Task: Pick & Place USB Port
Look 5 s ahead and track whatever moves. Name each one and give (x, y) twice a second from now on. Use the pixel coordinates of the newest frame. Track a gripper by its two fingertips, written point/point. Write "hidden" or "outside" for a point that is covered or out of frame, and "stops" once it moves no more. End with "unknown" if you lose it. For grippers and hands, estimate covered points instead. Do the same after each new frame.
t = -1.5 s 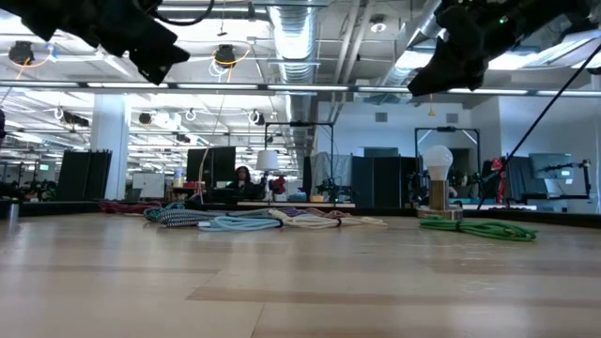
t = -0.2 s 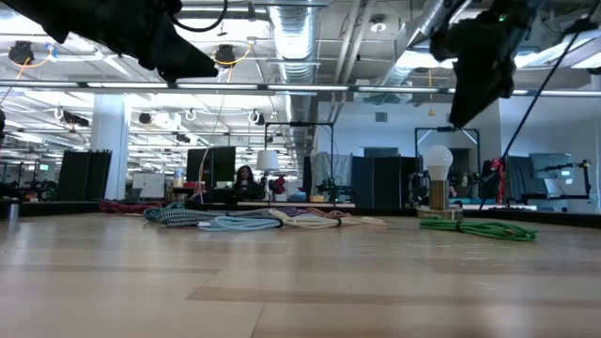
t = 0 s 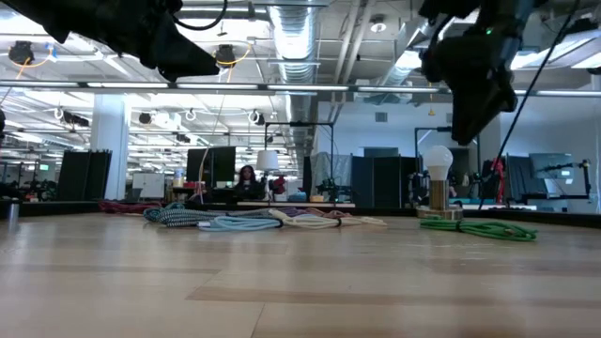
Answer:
green coiled cable: (479, 229) (479, 229) (479, 229) (482, 229) (482, 193) (515, 119) (587, 74) hidden hidden hidden hidden
robot's right gripper: (453, 141)/(458, 146) (475, 184)/(485, 188) (491, 219)/(501, 222) (499, 243)/(504, 243) (491, 208)/(491, 208) (536, 119)/(536, 119) outside outside outside outside outside

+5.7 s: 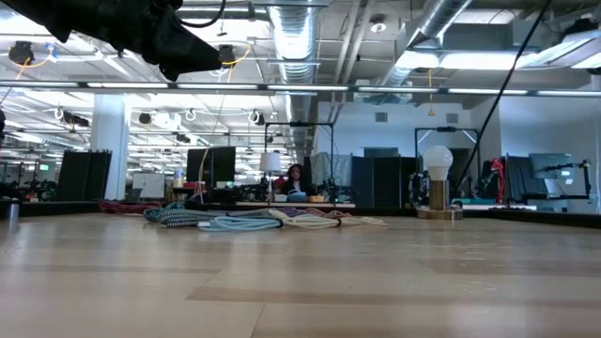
robot's left gripper: (220, 64)/(217, 55) (219, 65)/(217, 56) (219, 65)/(216, 56) (219, 65)/(216, 57) (207, 79)/(205, 75) (174, 90)/(175, 88) (167, 96)/(169, 96) (156, 98)/(165, 95) (170, 94)/(178, 88) (168, 101)/(178, 95) (181, 103)/(185, 103)
robot's right gripper: outside outside (495, 61)/(487, 74) (386, 53)/(384, 65) (369, 74)/(370, 82) (379, 112)/(381, 117) (380, 126)/(382, 130) (380, 126)/(382, 130) (374, 124)/(375, 127) (362, 117)/(364, 118) (390, 158)/(391, 156)

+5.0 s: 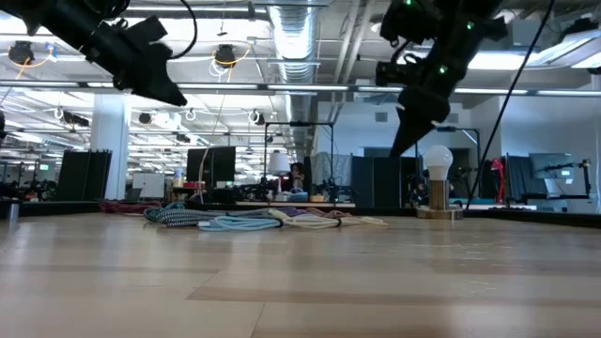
robot's left gripper: (181, 103)/(185, 103) (161, 116)/(161, 119) (164, 102)/(164, 102) (171, 130)/(170, 130) (146, 140)/(146, 140) (154, 143)/(154, 143) (137, 167)/(132, 164) (144, 180)/(136, 177) (147, 194)/(138, 196) (145, 200)/(138, 203) (143, 213)/(137, 214)
robot's right gripper: (390, 158)/(391, 156) (382, 158)/(386, 158) (368, 148)/(373, 149) stops

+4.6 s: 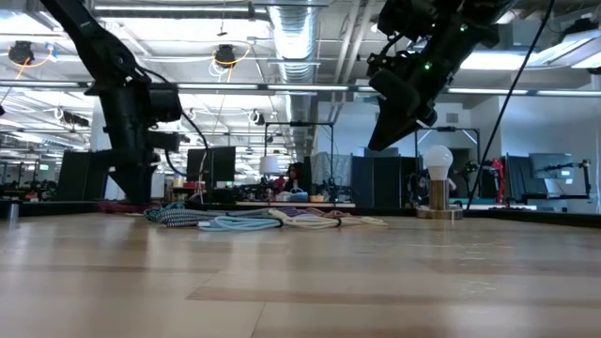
dark red coiled cable: (130, 207) (122, 207) (139, 195) (174, 156) (180, 109) (140, 77) (91, 62) (61, 59) (48, 61) (44, 64) (28, 86)
robot's left gripper: (147, 203)/(140, 206) (145, 209)/(140, 211) (150, 203)/(150, 203) (198, 150)/(198, 150) (198, 110)/(199, 110) (166, 77)/(167, 76) (132, 72)/(133, 71) (91, 59)/(92, 57) (69, 66)/(70, 65) (68, 67)/(69, 67) (42, 82)/(42, 81)
robot's right gripper: (369, 149)/(374, 150) (369, 149)/(374, 150) (369, 149)/(374, 150) (370, 149)/(374, 150) (381, 159)/(385, 159) (383, 160)/(387, 160) (383, 160)/(387, 160) (383, 160)/(387, 160) (391, 170)/(395, 169) stops

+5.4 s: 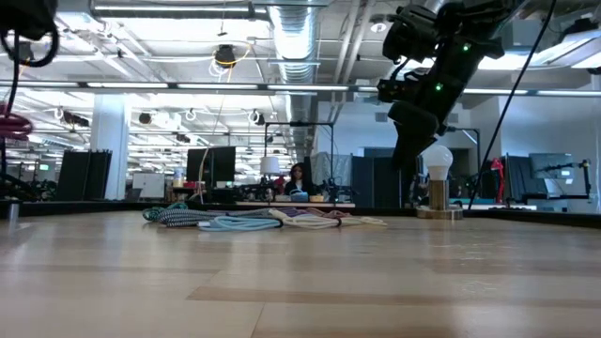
robot's left gripper: outside outside outside (39, 86)/(48, 78) (130, 122)/(139, 120) (194, 130)/(201, 126) (213, 58)/(214, 54) (203, 37)/(203, 34) stops
robot's right gripper: (391, 170)/(394, 169) (391, 170)/(395, 169) (391, 170)/(394, 169) (391, 170)/(394, 169) (391, 170)/(395, 169) (378, 162)/(382, 162) (360, 142)/(362, 146) (366, 138)/(361, 144) (383, 218)/(377, 216) (358, 224)/(356, 220) (357, 224)/(357, 224)

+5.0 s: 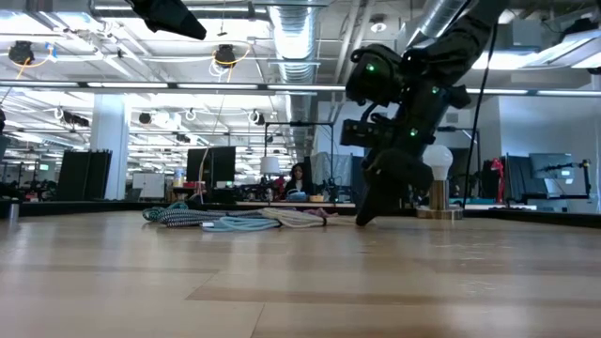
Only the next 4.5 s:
cream coiled cable: (316, 220) (396, 156) (476, 92) (547, 54) hidden hidden hidden hidden hidden hidden
robot's right gripper: (357, 224)/(357, 224) (391, 144)/(391, 144) (508, 78)/(508, 78) outside outside outside outside outside outside outside

